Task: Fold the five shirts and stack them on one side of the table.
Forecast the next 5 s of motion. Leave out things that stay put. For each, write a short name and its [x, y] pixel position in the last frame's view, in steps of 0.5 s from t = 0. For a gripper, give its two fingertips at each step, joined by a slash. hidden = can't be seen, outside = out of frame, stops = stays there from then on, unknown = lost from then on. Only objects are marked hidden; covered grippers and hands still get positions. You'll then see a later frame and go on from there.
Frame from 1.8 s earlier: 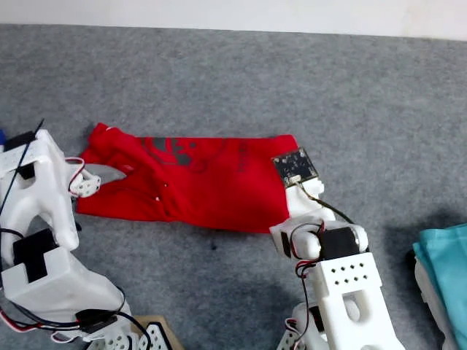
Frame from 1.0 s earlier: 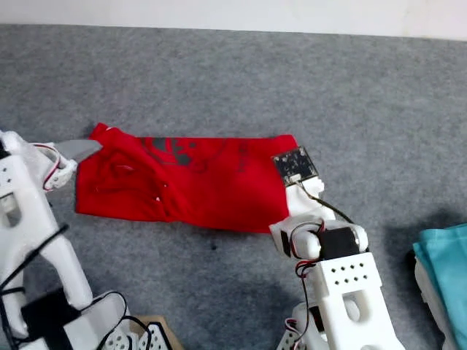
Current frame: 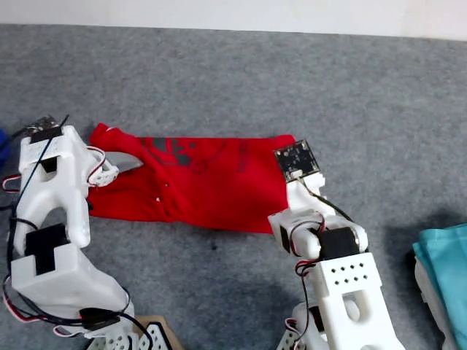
left gripper: [144, 164]/[139, 167] [137, 173]/[133, 175] [113, 190]/[108, 190] [119, 190]/[103, 195] [124, 191]/[98, 201] [130, 192]/[93, 206] [129, 179]/[92, 197] [123, 175]/[93, 191] [110, 183]/[97, 190] [102, 194]/[96, 197] [97, 207]/[92, 209]

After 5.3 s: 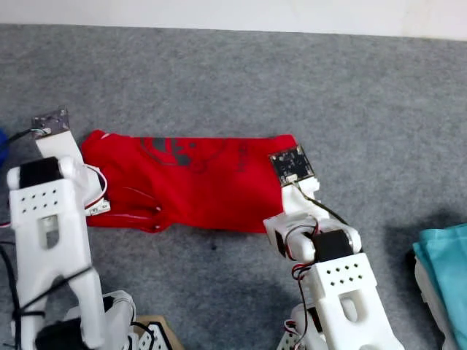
red shirt: [188, 183] [188, 183] [188, 182] [188, 182] [187, 182] [187, 183] [187, 183] [187, 183] [187, 182] [186, 182] [174, 181]
left gripper: [95, 214]/[90, 216] [102, 201]/[97, 202] [109, 187]/[104, 188] [117, 174]/[112, 174] [114, 176]/[109, 176] [112, 179]/[107, 179] [108, 160]/[91, 167] [100, 162]/[77, 174] [84, 172]/[77, 176] [78, 177]/[75, 179] [55, 177]/[52, 179]
right gripper: [287, 210]/[292, 209] [287, 210]/[292, 209] [287, 210]/[292, 209] [287, 210]/[292, 209] [294, 204]/[298, 203] [300, 198]/[304, 198] [294, 199]/[298, 198] [289, 185]/[299, 183] [285, 179]/[299, 177] [285, 181]/[294, 180] [254, 170]/[259, 168]

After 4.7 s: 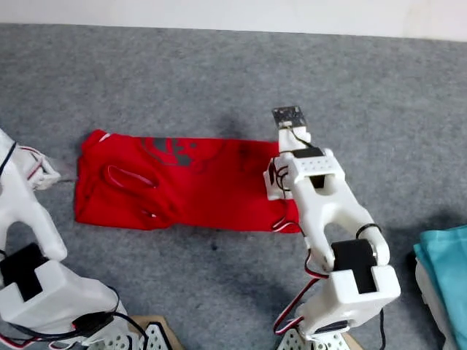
red shirt: [186, 183] [166, 180] [138, 176] [130, 179] [127, 184] [127, 185] [127, 186] [126, 188] [127, 190] [128, 192] [129, 194]
left gripper: [76, 179]/[73, 181] [41, 176]/[38, 178] [24, 181]/[21, 183] [25, 186]/[22, 189] [26, 186]/[23, 188] [75, 170]/[71, 172] [96, 168]/[92, 169] [76, 177]/[73, 179] [71, 178]/[68, 180] [70, 176]/[67, 179] [69, 174]/[66, 177]
right gripper: [285, 182]/[290, 180] [233, 162]/[238, 159] [152, 158]/[156, 155] [103, 170]/[106, 166] [110, 141]/[125, 126] [148, 146]/[164, 131] [144, 169]/[157, 156] [126, 179]/[136, 168] [115, 189]/[123, 181] [107, 200]/[113, 193] [103, 212]/[107, 207]

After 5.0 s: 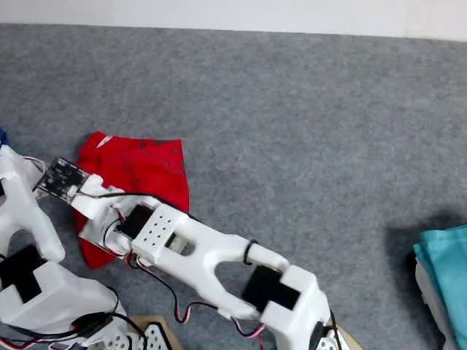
red shirt: [129, 194] [127, 195] [127, 195] [127, 195] [129, 195] [132, 194] [134, 194] [232, 149] [344, 157] [423, 184] [441, 219]
left gripper: [69, 174]/[66, 177] [70, 171]/[67, 174] [70, 173]/[67, 176] [75, 180]/[72, 182] [83, 183]/[80, 186] [86, 185]/[84, 188] [90, 187]/[88, 190] [103, 191]/[100, 192] stops
right gripper: [103, 212]/[107, 207] [106, 223]/[115, 207] [125, 216]/[135, 201] [179, 176]/[192, 163] [178, 184]/[190, 172] [181, 179]/[189, 171] [183, 174]/[188, 169] [287, 120]/[292, 118] [387, 133]/[392, 133] [456, 152]/[460, 155] outside

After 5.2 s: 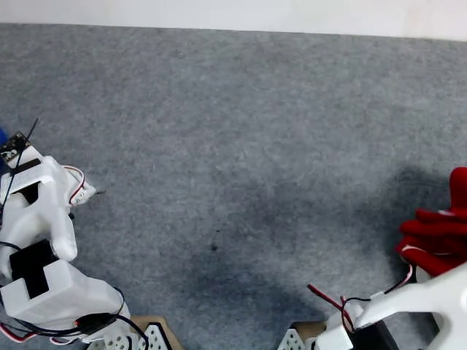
red shirt: [449, 233] [447, 252] [447, 265] stops
blue shirt with white bear logo: [2, 148] [2, 148] [2, 148] [2, 148] [2, 148] [2, 148] [2, 148] [4, 152] [44, 141] [107, 131] [133, 133]
left gripper: [106, 191]/[103, 193] [106, 191]/[103, 193] [105, 190]/[102, 192] [103, 186]/[100, 189] [72, 174]/[68, 177] [10, 152]/[7, 155] [7, 148]/[3, 151] [28, 146]/[23, 149] [129, 100]/[124, 103] [211, 82]/[184, 93] [109, 82]/[70, 104]
right gripper: outside outside outside outside outside [448, 164]/[456, 169] [398, 145]/[410, 148] [372, 151]/[384, 152] [357, 159]/[369, 160] [330, 165]/[343, 164] [259, 176]/[273, 171]

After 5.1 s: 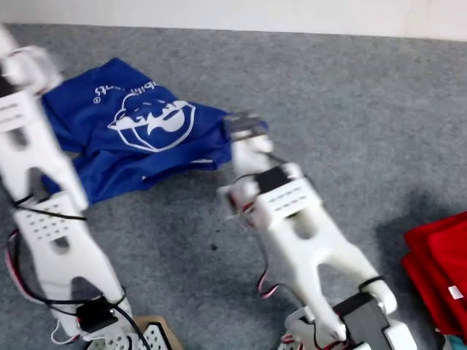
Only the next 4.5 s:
blue shirt with white bear logo: [133, 133] [133, 133] [133, 133] [141, 139] [149, 144] [157, 149] [178, 163] [190, 167] stops
left gripper: [67, 82]/[29, 106] [10, 142]/[0, 160] [33, 151]/[7, 171] [38, 145]/[20, 159] [44, 138]/[34, 147] [50, 132]/[47, 135] [44, 124]/[40, 126] [59, 126]/[53, 131] [90, 133]/[76, 148] [96, 144]/[92, 145]
right gripper: [239, 179]/[253, 172] [161, 191]/[175, 178] [132, 179]/[148, 164] [168, 184]/[180, 173] [204, 190]/[212, 183] [240, 195]/[244, 192] [289, 205]/[293, 203] [312, 189]/[319, 188] [269, 203]/[283, 195] [211, 258]/[221, 242]

